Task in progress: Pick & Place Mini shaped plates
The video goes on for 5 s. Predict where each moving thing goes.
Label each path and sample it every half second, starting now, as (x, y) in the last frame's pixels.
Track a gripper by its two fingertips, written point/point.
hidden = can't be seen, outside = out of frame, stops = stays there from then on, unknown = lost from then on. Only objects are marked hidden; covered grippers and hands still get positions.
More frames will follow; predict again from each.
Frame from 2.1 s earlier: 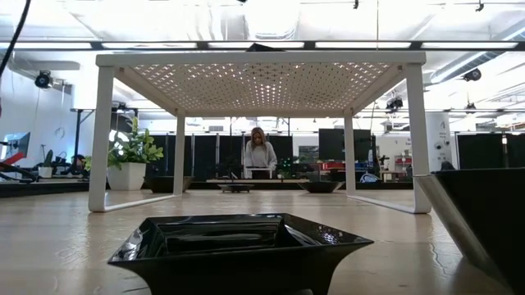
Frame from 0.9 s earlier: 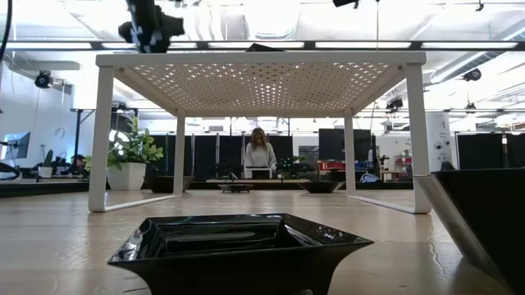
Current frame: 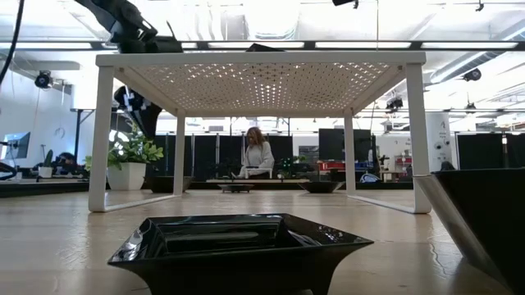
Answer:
black square mini bowl: (169, 184) (169, 184) (169, 184) (169, 184) (169, 184) (169, 184) (171, 182) (173, 181) (180, 161) (187, 116) (205, 73)
robot's left gripper: (148, 135)/(150, 135) (147, 148)/(149, 148) (148, 160)/(150, 160) (148, 167)/(150, 168) (146, 171)/(149, 171) (148, 173)/(150, 173) (148, 179)/(150, 179) (151, 176)/(151, 176) (163, 149)/(163, 149) (168, 109)/(168, 109) (194, 68)/(194, 68)
robot's right gripper: (334, 3)/(335, 4) (334, 3)/(335, 4) (334, 3)/(335, 4) (334, 3)/(335, 4) (334, 3)/(334, 4) (334, 2)/(334, 4) (334, 2)/(334, 4) (334, 2)/(334, 4) (334, 2)/(334, 4) (334, 2)/(334, 4) outside/(321, 1)

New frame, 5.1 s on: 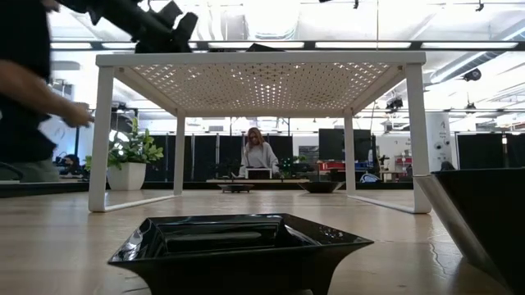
black square mini bowl: (208, 64) (235, 53) (262, 43) (274, 36) (277, 32) (282, 28) (295, 24) (303, 28) (310, 34) (317, 40) (318, 46)
robot's left gripper: (199, 62)/(199, 62) (231, 47)/(231, 47) (247, 45)/(247, 45) (249, 36)/(249, 36) (252, 27)/(252, 27) (252, 27)/(254, 27) (241, 16)/(245, 15) (225, 4)/(229, 3) (223, 13)/(226, 13) (222, 18)/(225, 18) (222, 18)/(225, 18)
robot's right gripper: (320, 0)/(320, 1) (317, 2)/(317, 2) (294, 16)/(294, 15) (290, 19)/(290, 18) (289, 25)/(290, 25) (290, 25)/(290, 25) (303, 21)/(303, 21) (328, 27)/(328, 27) (335, 39)/(335, 39) (340, 51)/(340, 51) (336, 63)/(336, 63)

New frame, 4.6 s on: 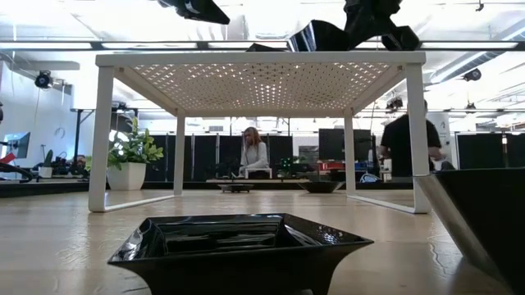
black square mini bowl: (318, 41) (318, 48) (318, 52) (318, 53) hidden hidden hidden hidden hidden hidden hidden
robot's left gripper: (222, 18)/(225, 18) (222, 18)/(225, 18) (222, 19)/(225, 19) (221, 20)/(224, 20) (221, 20)/(224, 20) (215, 27)/(218, 27) (191, 32)/(192, 32) (185, 32)/(185, 31) stops
robot's right gripper: (340, 54)/(340, 54) (338, 65)/(338, 66) (338, 66)/(338, 66) (336, 64)/(340, 68) (328, 45)/(336, 54) (327, 37)/(330, 41) (323, 14)/(323, 14) (377, 33)/(377, 33) (457, 81)/(457, 81) (495, 122)/(495, 122) (502, 153)/(510, 151)

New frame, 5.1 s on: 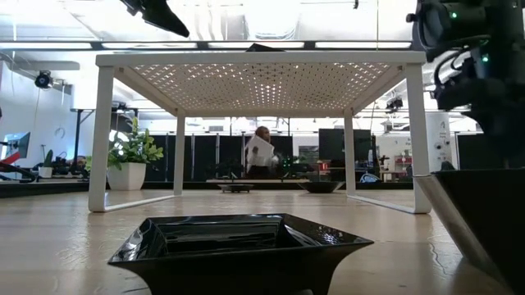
black teardrop mini dish: hidden hidden hidden hidden hidden hidden hidden (429, 95) (389, 70) (339, 38) (308, 25)
robot's left gripper: (185, 31)/(186, 31) (186, 31)/(186, 30) (186, 31)/(186, 31) (186, 31)/(186, 31) (186, 31)/(186, 30) (186, 31)/(186, 30) (186, 31)/(186, 30) (186, 31)/(186, 30) (189, 26)/(190, 25) outside outside
robot's right gripper: (505, 156)/(514, 155) (493, 165)/(502, 163) (488, 174)/(496, 171) (487, 187)/(495, 183) (480, 189)/(485, 186) (480, 188)/(481, 188) (460, 154)/(460, 154) (439, 94)/(439, 94) (393, 43)/(393, 43) (339, 19)/(339, 19) (312, 10)/(312, 10)

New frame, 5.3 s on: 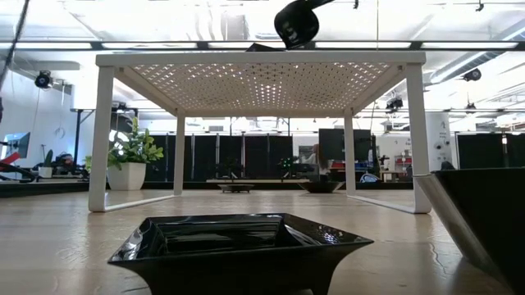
black teardrop mini dish: (296, 24) (293, 21) (291, 18) (290, 18) (290, 18) (287, 19) (274, 23) (246, 31) (219, 38) hidden hidden
robot's left gripper: outside outside outside (264, 3)/(268, 2) (269, 7)/(273, 7) (269, 10)/(269, 10) (264, 20)/(264, 20) (226, 23)/(226, 23) (211, 36)/(211, 36) (210, 66)/(210, 66) (210, 72)/(210, 71)
robot's right gripper: (307, 9)/(307, 9) (304, 5)/(304, 5) (303, 3)/(303, 3) (302, 1)/(302, 1) (301, 1)/(302, 1) (301, 1)/(301, 1) outside outside stops

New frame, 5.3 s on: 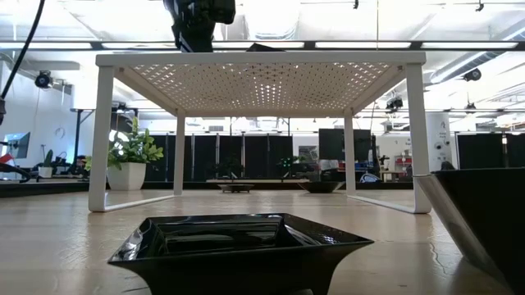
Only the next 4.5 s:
robot's left gripper: (210, 72)/(211, 71) (212, 67)/(213, 65) (196, 28)/(196, 28) (135, 4)/(135, 4) (33, 19)/(33, 19) outside outside outside outside outside

